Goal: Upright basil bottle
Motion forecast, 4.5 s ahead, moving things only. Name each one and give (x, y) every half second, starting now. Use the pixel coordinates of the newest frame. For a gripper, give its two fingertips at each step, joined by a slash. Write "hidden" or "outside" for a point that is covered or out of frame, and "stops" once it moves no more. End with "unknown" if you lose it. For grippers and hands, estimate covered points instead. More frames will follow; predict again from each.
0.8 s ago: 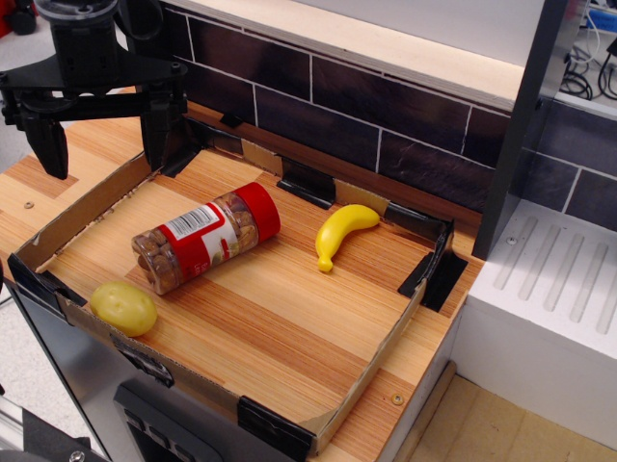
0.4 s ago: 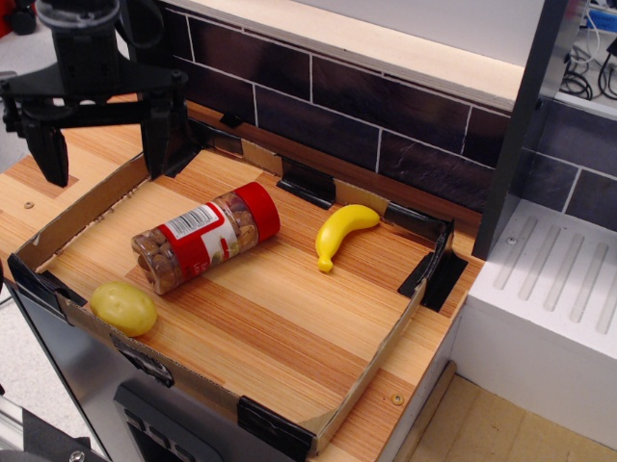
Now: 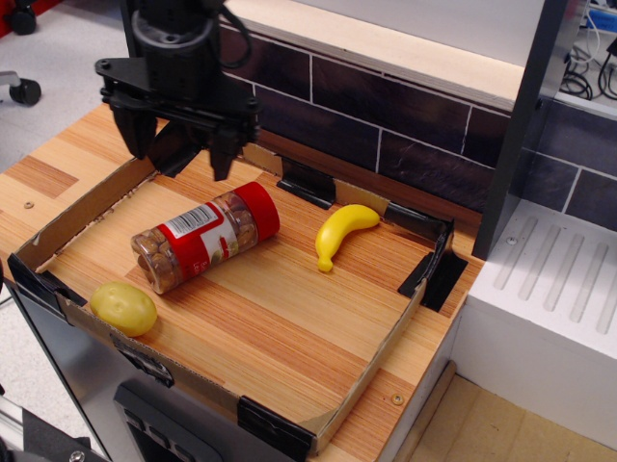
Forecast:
red-capped spice bottle: (205, 238) (205, 238) (205, 238) (205, 238) (205, 238) (206, 239) (203, 203) (203, 167) (217, 172) (224, 178)
black robot gripper: (139, 157)/(221, 179) (181, 156)/(249, 183) (228, 166)/(285, 200) (233, 175)/(284, 215) (235, 191)/(282, 232) (234, 199)/(280, 246) (218, 156)/(264, 194) (195, 114)/(245, 148) (196, 114)/(252, 146) (200, 107)/(256, 140)

